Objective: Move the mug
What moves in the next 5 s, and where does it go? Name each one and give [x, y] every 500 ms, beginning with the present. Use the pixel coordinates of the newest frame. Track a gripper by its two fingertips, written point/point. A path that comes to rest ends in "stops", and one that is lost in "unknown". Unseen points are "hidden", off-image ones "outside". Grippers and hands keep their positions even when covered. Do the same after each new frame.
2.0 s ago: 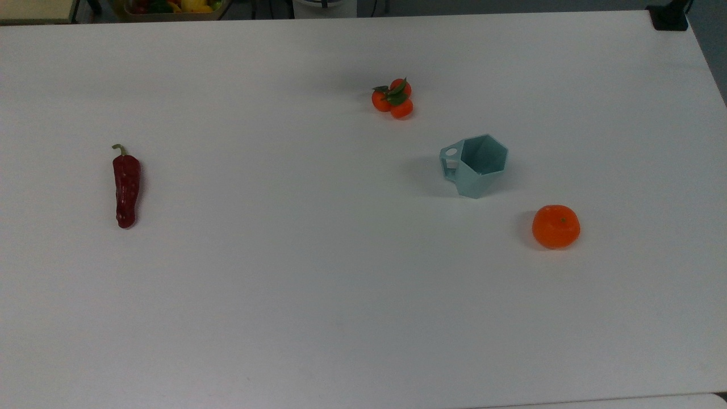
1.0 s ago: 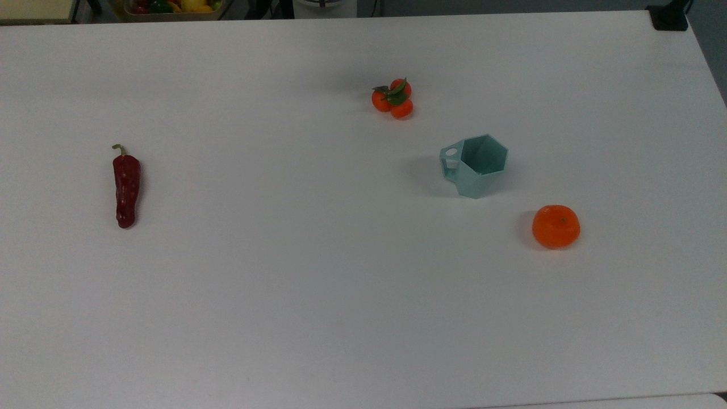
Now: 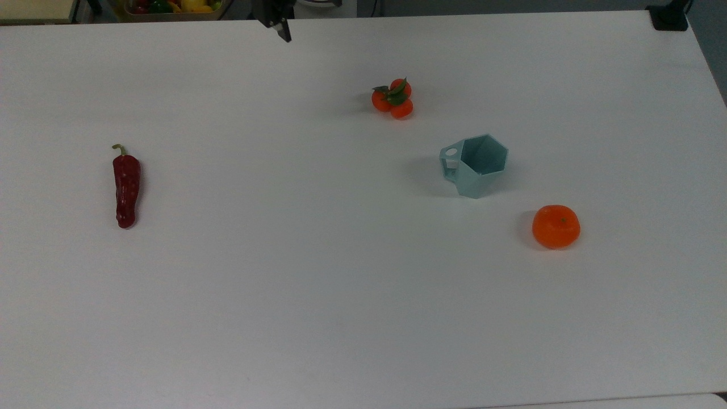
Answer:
gripper: [287, 36]/[334, 5] [344, 65]/[378, 30] [377, 114]/[404, 81] [410, 128]/[426, 103] [437, 150]/[449, 130] [440, 161]/[450, 143] [441, 172]/[446, 163] [443, 171]/[448, 162] [443, 171]/[449, 162] [445, 168]/[452, 160] [438, 147]/[447, 139]

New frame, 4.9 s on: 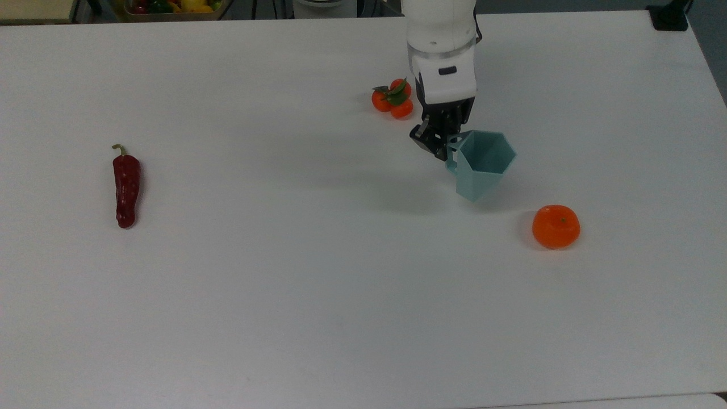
light blue hexagonal mug: [480, 164] [441, 112] [334, 77] [272, 80] [262, 115] [265, 127] stops
gripper: [442, 157]/[450, 148] [407, 100]/[418, 93] [312, 57]/[327, 52] [255, 58]/[269, 54] [250, 96]/[263, 93] [252, 108]/[264, 106] [252, 115]/[265, 112] [239, 115]/[275, 108] [234, 93]/[282, 85] [232, 34]/[287, 29] outside

